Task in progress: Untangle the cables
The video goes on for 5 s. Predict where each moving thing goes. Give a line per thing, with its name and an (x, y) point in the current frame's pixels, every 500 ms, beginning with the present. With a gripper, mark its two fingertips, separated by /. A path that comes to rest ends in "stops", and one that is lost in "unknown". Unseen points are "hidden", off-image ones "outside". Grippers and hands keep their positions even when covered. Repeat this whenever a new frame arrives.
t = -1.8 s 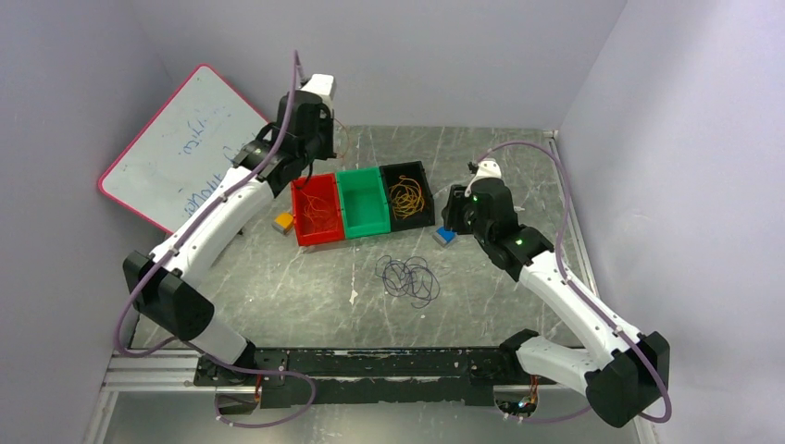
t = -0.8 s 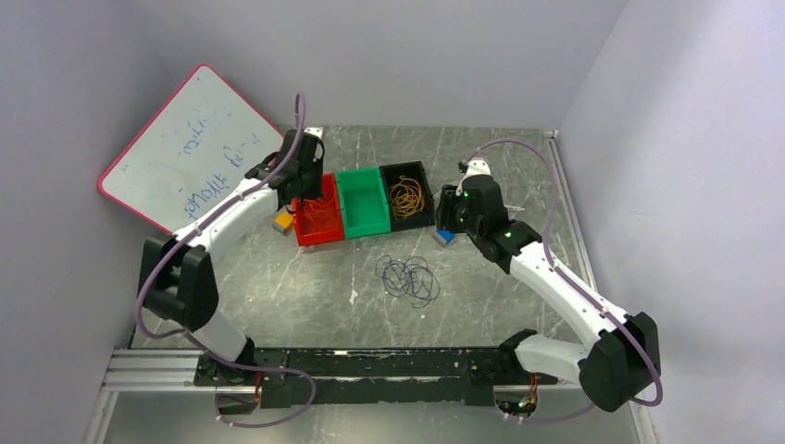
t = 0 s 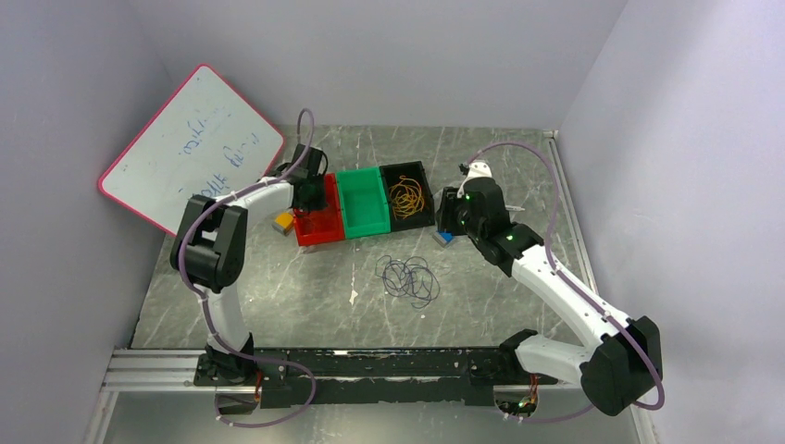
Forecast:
dark purple cable: (412, 281) (412, 281) (412, 281) (412, 281) (412, 281) (412, 279) (408, 261) (403, 251) (400, 240) (401, 225) (405, 210)
dark purple cable: (404, 277) (404, 277) (404, 277) (404, 277) (404, 277) (406, 275) (406, 272) (395, 270) (386, 269) stops
robot's left gripper: (321, 208)/(321, 208) (312, 204)/(325, 203) (302, 178)/(323, 177) (365, 234)/(381, 242) (372, 256)/(387, 268) (383, 259)/(384, 259) (402, 216)/(402, 217) (412, 208)/(412, 209) (412, 192)/(413, 193) (395, 166)/(396, 167) (406, 156)/(407, 156)
robot's right gripper: (437, 215)/(451, 214) (437, 215)/(452, 214) (437, 225)/(453, 225) (436, 250)/(453, 249) (436, 249)/(453, 248) (435, 248)/(451, 247) (423, 227)/(445, 225) (420, 212)/(441, 210) (445, 217)/(463, 223) (452, 216)/(476, 219) (407, 225)/(427, 209)

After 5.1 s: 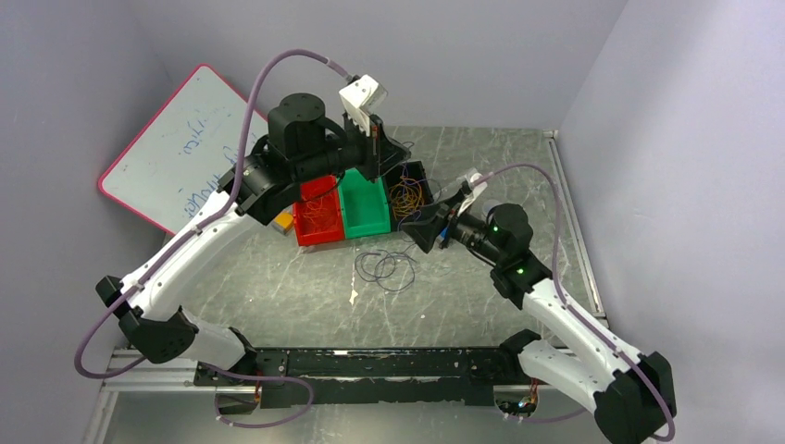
dark purple cable: (406, 206) (412, 181) (407, 159) (413, 156) (414, 161) (392, 174) (380, 184) (366, 191) (365, 195) (365, 198) (364, 202)
robot's left gripper: (411, 153)/(411, 154) (410, 117)/(411, 118) (389, 85)/(390, 86) (373, 110)/(374, 110) (376, 134)/(377, 135) (357, 159)/(358, 160) (359, 181)/(359, 182) (352, 185)/(352, 186) (345, 183)/(346, 183) (344, 179)/(344, 180) (350, 190)/(361, 192)
robot's right gripper: (402, 224)/(420, 208) (401, 229)/(411, 224) (415, 234)/(415, 234) (436, 187)/(436, 187) (441, 169)/(441, 169) (416, 169)/(416, 169) (400, 182)/(400, 182) (371, 176)/(371, 176) (363, 177)/(363, 177) (367, 187)/(367, 187) (373, 189)/(373, 189)

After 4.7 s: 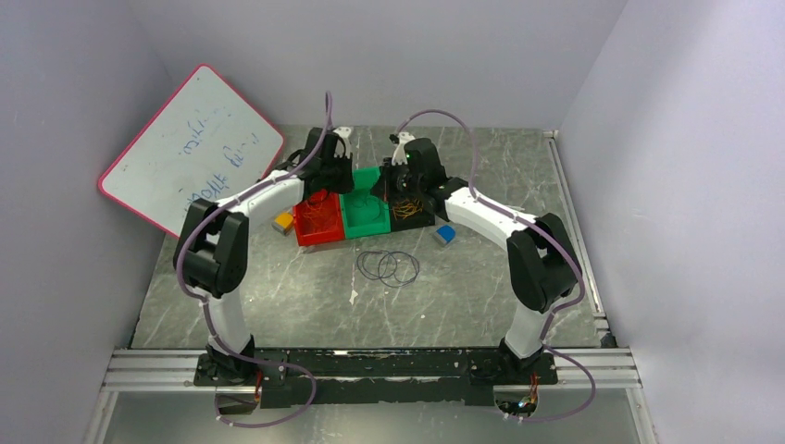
robot's left gripper: (354, 187)/(355, 187) (343, 184)/(363, 187) (317, 172)/(342, 175) (291, 182)/(321, 184) (291, 183)/(321, 184) (296, 187)/(325, 188) (312, 192)/(336, 195) (356, 237)/(376, 247) (360, 245)/(378, 258) (363, 248)/(379, 260) (374, 250)/(374, 250)
robot's right gripper: (372, 191)/(372, 191) (373, 189)/(373, 189) (354, 184)/(354, 184) (353, 198)/(354, 198) (350, 200)/(356, 198) (356, 180)/(370, 176) (377, 193)/(392, 188) (403, 239)/(417, 235) (414, 243)/(428, 242) (430, 236)/(445, 237) (430, 237)/(445, 238)

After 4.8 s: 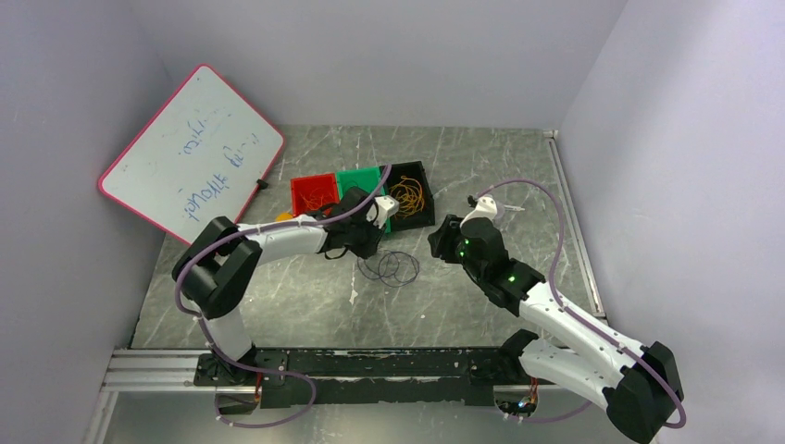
dark purple cable: (389, 267) (393, 261) (397, 254) (391, 241) (395, 251) (384, 228) (378, 215) (378, 212) (378, 211) (375, 198) (372, 176)
robot's left gripper: (371, 249)/(376, 253) (376, 241)/(376, 241) (379, 226)/(380, 226) (387, 211)/(387, 211) (381, 190)/(382, 190) (369, 149)/(370, 150) (368, 149)/(369, 150) (367, 143)/(367, 144) (367, 143)/(367, 144) (349, 140)/(350, 140) (340, 139)/(340, 140)
robot's right gripper: (430, 236)/(445, 238) (430, 236)/(446, 238) (420, 229)/(440, 231) (399, 243)/(421, 242) (407, 250)/(424, 251) (417, 253)/(434, 254) (411, 251)/(432, 245) (392, 236)/(410, 220) (378, 211)/(380, 208) (382, 190)/(382, 190) (374, 141)/(374, 141)

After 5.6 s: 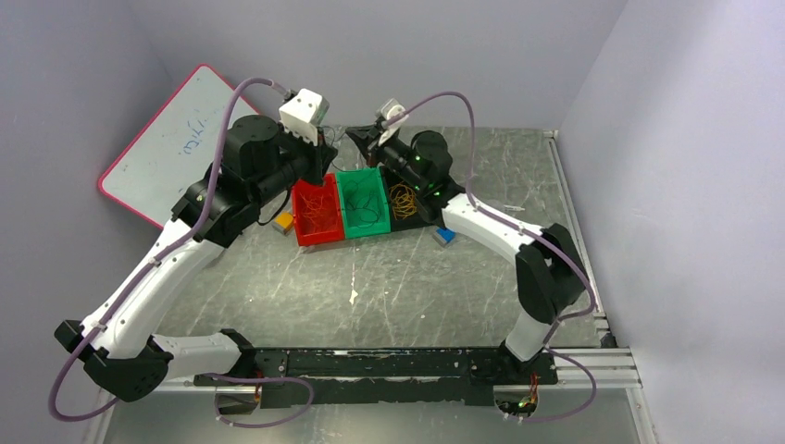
dark purple cable: (357, 169) (356, 179) (359, 193) (359, 199) (360, 201) (361, 203) stops
robot's left gripper: (336, 149)/(337, 150) (341, 161)/(342, 162) (345, 161)/(346, 161) (341, 158)/(341, 159) (339, 157)/(340, 158) (347, 161)/(348, 161) (352, 176)/(353, 176) (353, 201)/(354, 201) (367, 209)/(368, 209) (366, 214)/(368, 216) (359, 185)/(374, 196)
robot's right gripper: (347, 129)/(347, 129) (342, 127)/(342, 127) (355, 158)/(356, 157) (353, 177)/(358, 173) (363, 205)/(378, 190) (388, 225)/(405, 210) (409, 227)/(428, 215) (413, 228)/(432, 217) (416, 228)/(436, 218) (417, 229)/(437, 220) (420, 226)/(448, 216)

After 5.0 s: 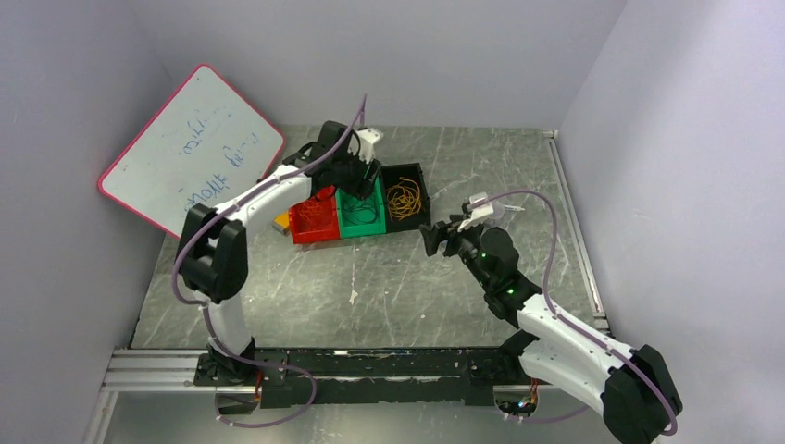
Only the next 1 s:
robot's left gripper: (358, 181)/(374, 192) (311, 160)/(343, 171) (227, 178)/(269, 173)
robot's right gripper: (421, 225)/(450, 215) (450, 187)/(490, 185) (501, 183)/(546, 191)

